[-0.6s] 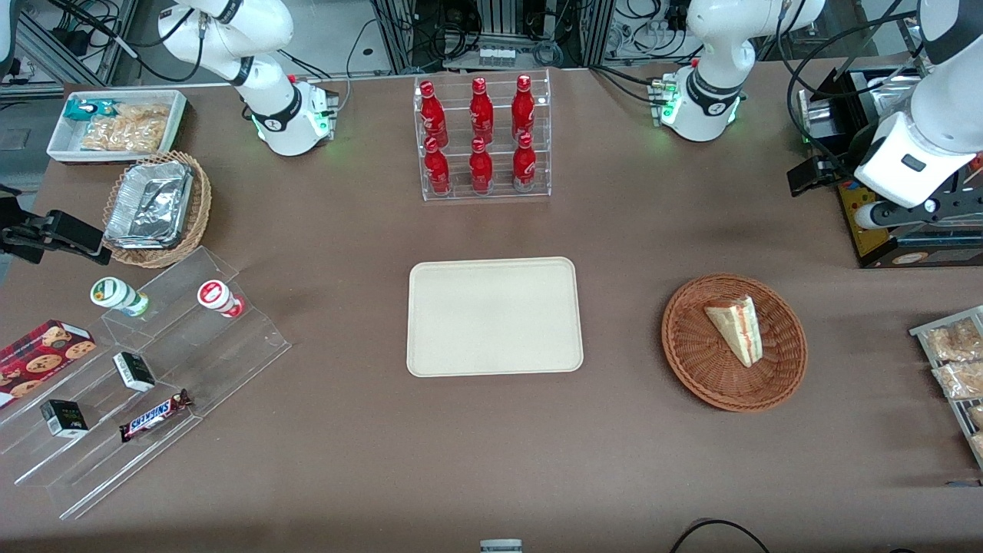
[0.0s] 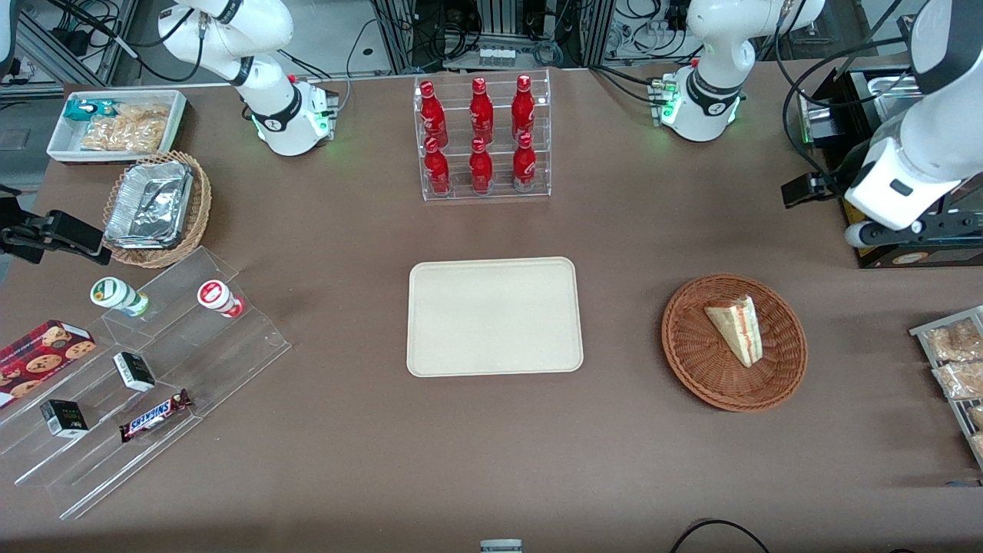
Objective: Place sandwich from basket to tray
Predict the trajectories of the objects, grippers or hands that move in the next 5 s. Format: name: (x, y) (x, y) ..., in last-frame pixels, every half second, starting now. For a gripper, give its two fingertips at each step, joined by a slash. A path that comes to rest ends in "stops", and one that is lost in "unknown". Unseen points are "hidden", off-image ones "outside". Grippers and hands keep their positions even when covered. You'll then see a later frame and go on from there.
wrapped triangular sandwich: (737, 327) (737, 327) (737, 327) (737, 327) (737, 330) (737, 333) hidden hidden (512, 315) (498, 315) hidden
gripper: (789, 203)/(849, 194) (762, 280)/(810, 268) (734, 327)/(771, 306) (717, 332)/(751, 312) (728, 326)/(745, 318) (722, 318)/(729, 315) (643, 298)/(651, 298) (559, 299)/(566, 298) (501, 294)/(510, 294) (490, 300)/(509, 299) (487, 313)/(529, 309)

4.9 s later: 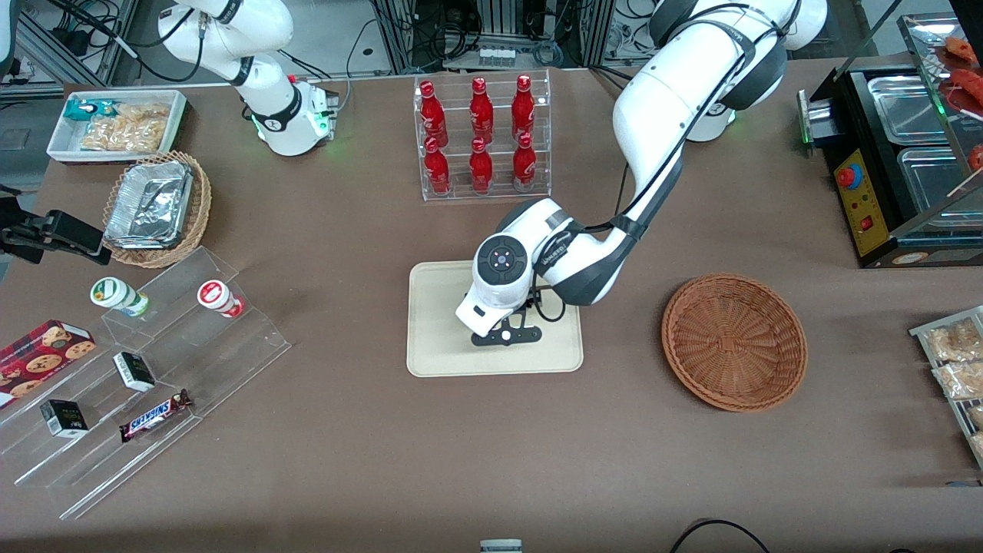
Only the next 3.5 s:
gripper: (483, 311)/(524, 307) (563, 318)/(612, 310) (706, 301)/(764, 294) (773, 254)/(837, 243) (788, 210)/(853, 201) (795, 186)/(860, 183) (782, 194)/(845, 193) (770, 209)/(831, 209)

